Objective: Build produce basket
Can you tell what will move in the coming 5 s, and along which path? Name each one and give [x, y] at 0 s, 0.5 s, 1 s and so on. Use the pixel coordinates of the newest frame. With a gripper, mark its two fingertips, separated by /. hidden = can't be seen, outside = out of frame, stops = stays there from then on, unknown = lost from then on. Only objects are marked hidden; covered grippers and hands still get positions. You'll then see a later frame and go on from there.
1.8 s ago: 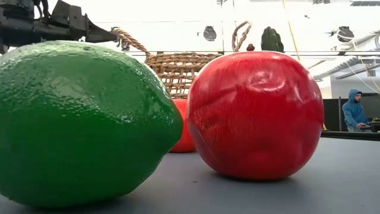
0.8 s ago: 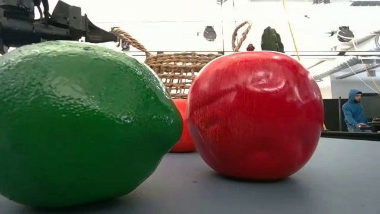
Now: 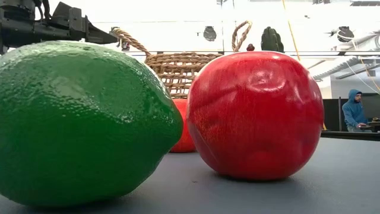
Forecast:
pink dragon fruit: hidden hidden hidden hidden hidden hidden hidden [192, 24] [186, 71] [185, 113] [185, 113]
robot's left gripper: [112, 53]/[117, 40] [112, 53]/[117, 39] [112, 51]/[117, 36] [112, 52]/[117, 37] [112, 52]/[117, 37] [112, 52]/[117, 37] [112, 51]/[117, 36] [111, 50]/[117, 36] [112, 55]/[117, 42] [111, 62]/[117, 50] [107, 86]/[111, 73]
robot's right gripper: outside outside outside outside outside outside outside outside [185, 44]/[187, 44] [179, 2]/[183, 10] [161, 8]/[163, 18]

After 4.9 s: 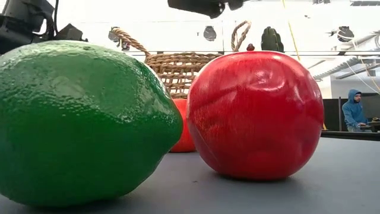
orange-red tomato: [184, 125] [184, 125] [184, 125] [184, 125] [180, 101] [175, 64] hidden hidden [195, 92] hidden hidden
robot's left gripper: [108, 81]/[113, 68] [102, 93]/[105, 80] [101, 95]/[103, 82] [101, 94]/[104, 83] [98, 99]/[103, 88] [97, 98]/[104, 88] [97, 97]/[104, 88] [99, 93]/[106, 84] [102, 87]/[109, 78] stops
robot's right gripper: outside/[163, 4] [166, 46]/[178, 57] [174, 81]/[185, 95] [157, 106]/[170, 117] [156, 98]/[165, 112] outside outside [179, 57]/[192, 50] [179, 71]/[194, 68] [160, 20]/[177, 31] [182, 53]/[203, 73]

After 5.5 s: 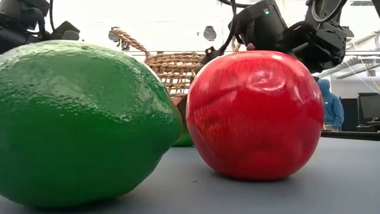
small green fruit: [183, 132] [183, 131] [171, 59] [160, 24] [183, 69] [189, 87] hidden hidden hidden hidden hidden
red apple: [255, 115] [255, 115] [255, 115] [255, 115] [255, 115] [255, 115] [255, 115] [255, 115] [236, 114] [220, 116] [218, 116]
robot's left gripper: [106, 79]/[111, 69] [107, 77]/[112, 65] [106, 79]/[111, 67] [105, 82]/[110, 71] [105, 83]/[110, 73] [105, 83]/[110, 73] [105, 83]/[110, 73] [107, 75]/[112, 65] [106, 78]/[111, 68] [104, 83]/[110, 73] [102, 89]/[108, 79]
robot's right gripper: [158, 117]/[178, 126] [166, 125]/[176, 130] [153, 42]/[165, 47] [157, 9]/[167, 4] [182, 63]/[193, 60] [171, 67]/[184, 67] outside/[155, 23] outside/[211, 27] [253, 36]/[201, 91] [223, 63]/[189, 98] [218, 75]/[191, 96]

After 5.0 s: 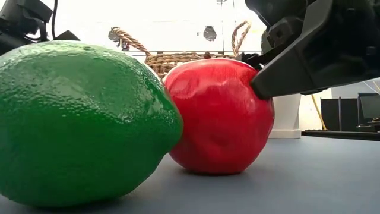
red apple: [218, 116] [207, 115] [188, 90] [174, 52] [178, 20] [191, 67] [192, 111] [192, 111] [192, 111] hidden hidden
robot's left gripper: [102, 89]/[108, 79] [101, 89]/[108, 79] [97, 97]/[105, 88] [95, 100]/[104, 89] [92, 105]/[99, 92] [87, 114]/[95, 104] [88, 115]/[95, 106] [97, 93]/[89, 77] [108, 86]/[103, 71] [114, 87]/[111, 71] [118, 96]/[122, 85]
robot's right gripper: [218, 75]/[191, 96] [210, 83]/[187, 97] [193, 73]/[179, 84] outside [175, 19]/[188, 16] [184, 62]/[197, 61] [178, 48]/[191, 45] outside/[160, 21] [154, 63]/[152, 87] [157, 48]/[138, 88] [166, 105]/[139, 123]

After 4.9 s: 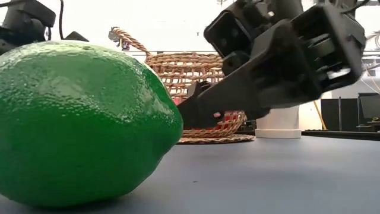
green lime: [80, 124] [80, 124] [80, 124] [80, 124] [80, 124] [80, 124] [80, 124] [80, 124] [76, 122] [50, 124] [37, 125]
robot's left gripper: [118, 93]/[120, 81] [117, 103]/[123, 95] [119, 101]/[127, 90] [114, 113]/[121, 102] [124, 86]/[117, 71] [138, 88]/[120, 74] [151, 67]/[114, 48] [145, 45]/[95, 4] [97, 5]/outside [99, 15]/outside [113, 29]/outside
robot's right gripper: [172, 89]/[144, 115] [137, 100]/[114, 104] [155, 122]/[106, 136] [165, 172]/[125, 161] outside/[114, 19] [170, 18]/[142, 65] outside/[123, 26] outside/[107, 18] [4, 64]/[96, 107] outside/[66, 92] outside/[49, 97]

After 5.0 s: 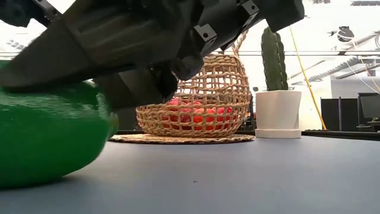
green lime: [37, 125] [124, 36] [179, 41] [201, 102] [197, 102] stops
dark grapes with leaf: hidden [26, 128] [26, 128] [26, 128] [26, 128] [26, 128] [26, 128] [22, 126] [18, 126] [21, 130] [21, 130]
robot's left gripper: [113, 29]/outside [112, 39]/outside [114, 69]/[109, 43] [113, 84]/[114, 67] [83, 107]/[75, 103] [71, 109]/[80, 108] [84, 82]/[87, 75] [71, 97]/[78, 87] [67, 96]/[72, 81] [70, 93]/[73, 81] [52, 108]/[60, 104]
robot's right gripper: outside/[49, 97] outside [175, 49]/[186, 46] [181, 76]/[196, 74] outside/[157, 9] [42, 52]/[88, 61] [31, 108]/[69, 116] [32, 143]/[64, 141] [37, 128]/[38, 128] [26, 73]/[41, 76] outside/[38, 99]

